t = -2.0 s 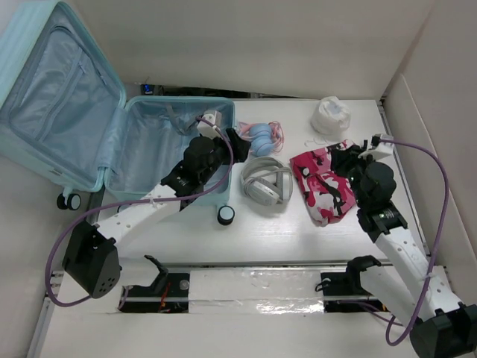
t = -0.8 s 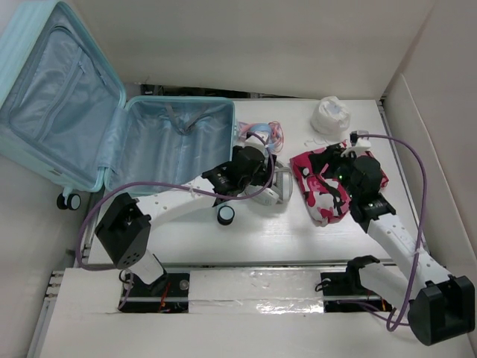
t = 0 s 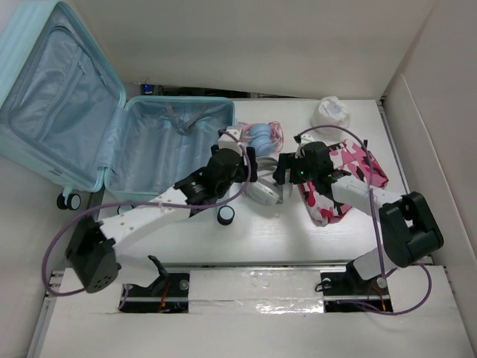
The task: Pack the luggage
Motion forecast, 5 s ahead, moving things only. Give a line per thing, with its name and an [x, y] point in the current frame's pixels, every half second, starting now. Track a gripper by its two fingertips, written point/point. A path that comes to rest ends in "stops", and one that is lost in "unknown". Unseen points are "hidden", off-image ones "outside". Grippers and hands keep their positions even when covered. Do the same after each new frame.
white-grey headphones: [267, 182] [265, 184] [221, 146] [178, 155] [169, 158] stops
blue and pink headphones: [261, 139] [261, 139] [261, 139] [261, 139] hidden [261, 139] [261, 139] [243, 135] [191, 122] [163, 120] [156, 126]
robot's left gripper: [236, 162]/[256, 164] [226, 161]/[248, 166] [183, 157]/[205, 159] [202, 157]/[226, 157] [256, 135]/[280, 138] [252, 133]/[275, 141] [259, 147]/[272, 153] [269, 143]/[280, 147] [223, 105]/[237, 105] [168, 129]/[179, 125] [154, 110]/[177, 101]
robot's right gripper: [274, 175]/[291, 173] [278, 180]/[286, 179] [243, 138]/[251, 136] [222, 135]/[235, 133] [314, 146]/[327, 148] [310, 152]/[326, 154] [308, 153]/[324, 155] [310, 153]/[326, 154] [310, 153]/[326, 154] [306, 154]/[321, 155] [305, 155]/[321, 156]

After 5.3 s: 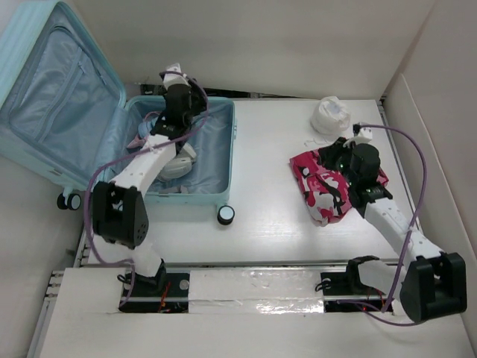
white drawstring pouch: [331, 116] [331, 116] [311, 118] [262, 122] [212, 125] [192, 127] stops
pink camouflage garment: [337, 181] [337, 181] [337, 181] [337, 181] [337, 181] [337, 181] [337, 181] [337, 181] [332, 182] [321, 184] [329, 183]
robot's left gripper: [188, 101]/[202, 96] [248, 168]/[258, 171] [239, 171]/[253, 178] [237, 172]/[251, 179] [212, 167]/[227, 171] [216, 169]/[231, 171] [284, 182]/[297, 188] [293, 198]/[316, 202] [308, 190]/[313, 190] [279, 188]/[296, 188] [297, 181]/[300, 180]
robot's right gripper: [321, 148]/[321, 148] [341, 99]/[360, 110] [333, 111]/[346, 119] [329, 112]/[333, 115] [224, 99]/[232, 98] [260, 109]/[262, 109] [338, 145]/[345, 147] [337, 149]/[352, 151] [331, 153]/[346, 153] [327, 154]/[341, 155] [325, 155]/[340, 155]

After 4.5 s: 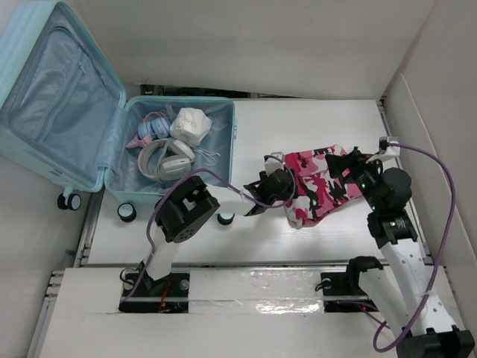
light blue suitcase: [112, 119] [112, 119] [112, 119] [112, 119] [112, 119] [112, 119] [112, 119] [122, 121] [148, 125] [162, 138] [168, 143]
pink camouflage garment: [321, 184] [329, 183] [307, 161] [235, 147] [177, 135] [177, 135] [177, 135] [177, 135] [177, 135] hidden hidden
robot's left gripper: [279, 188]/[296, 188] [297, 181]/[300, 180] [284, 146]/[287, 147] [183, 103]/[186, 102] [134, 141]/[144, 136] [81, 156]/[92, 144] [43, 181]/[52, 166] [50, 160]/[52, 157] [146, 150]/[149, 149] [231, 160]/[249, 169] [101, 100]/[114, 91]
robot's right gripper: [327, 154]/[341, 155] [325, 155]/[340, 155] [330, 154]/[345, 154] [331, 155]/[346, 155] [327, 156]/[343, 156] [320, 160]/[320, 160] [311, 164]/[311, 164] [308, 165]/[308, 165] [301, 169]/[301, 169] [300, 163]/[302, 163] [285, 171]/[285, 171]

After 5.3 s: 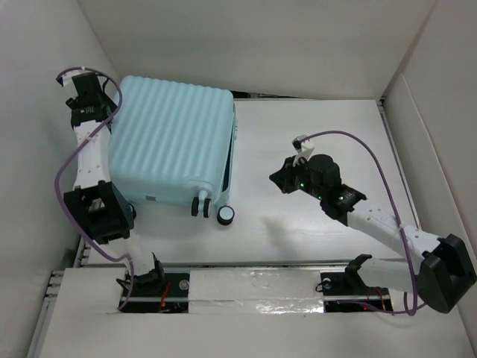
light blue suitcase: [171, 144] [185, 148] [204, 152] [244, 163] [253, 167] [254, 169] [251, 164] [244, 152] [239, 147] stops
robot's left gripper: [94, 118]/[105, 109] [87, 133]/[97, 125] [141, 158]/[150, 151] [184, 193]/[195, 188] [177, 175]/[196, 166] [167, 104]/[183, 91] [169, 133]/[182, 121] [165, 173]/[177, 160] [188, 202]/[201, 194] [183, 196]/[193, 189] [187, 194]/[199, 187]
robot's right gripper: [271, 175]/[271, 175] [266, 173]/[266, 173] [279, 159]/[282, 159] [279, 112]/[283, 112] [322, 99]/[324, 99] [326, 190]/[326, 190] [314, 190]/[314, 190] [295, 129]/[295, 129] [279, 95]/[299, 96] [314, 152]/[314, 152] [305, 181]/[308, 181]

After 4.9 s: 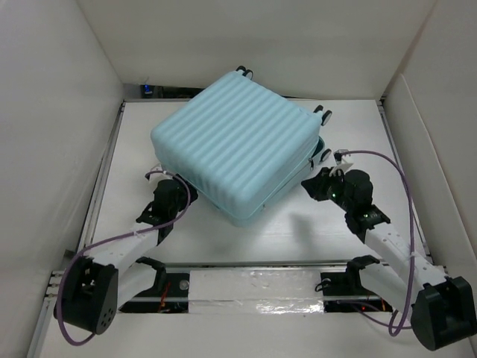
light blue suitcase: [238, 148] [244, 144] [250, 140] [253, 138] [253, 138] [249, 139] [243, 140] [238, 141] [238, 141] [235, 142] [232, 142]
robot's left gripper: [184, 195]/[195, 188] [194, 189]/[202, 184] [179, 166]/[191, 157] [176, 155]/[188, 145] [160, 113]/[171, 99] [174, 116]/[186, 105] [173, 143]/[183, 130] [160, 147]/[170, 132] [166, 140]/[175, 125] [178, 117]/[188, 103] [174, 119]/[186, 105]
robot's right gripper: [303, 181]/[305, 181] [307, 178]/[310, 179] [315, 172]/[316, 172] [313, 172]/[315, 172] [314, 173]/[316, 173] [313, 166]/[314, 166] [305, 163]/[307, 164] [299, 150]/[305, 151] [298, 162]/[303, 163] [292, 166]/[297, 166] [290, 167]/[295, 167]

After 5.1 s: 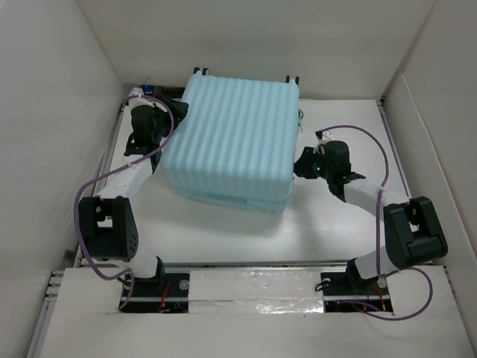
robot's left gripper: [175, 118]/[188, 105] [184, 78]/[197, 66] [175, 101]/[184, 92] [179, 157]/[180, 156] [193, 190]/[194, 189] [196, 185]/[197, 185] [188, 102]/[191, 102] [278, 135]/[286, 137] [233, 199]/[242, 198] [213, 204]/[225, 200] [215, 201]/[227, 197]
robot's right gripper: [289, 167]/[294, 167] [287, 166]/[292, 167] [295, 162]/[298, 162] [299, 192]/[299, 192] [288, 189]/[291, 186] [290, 192]/[291, 190] [299, 169]/[301, 166] [301, 172]/[303, 170] [293, 184]/[295, 181] [288, 185]/[290, 181] [286, 184]/[288, 178]

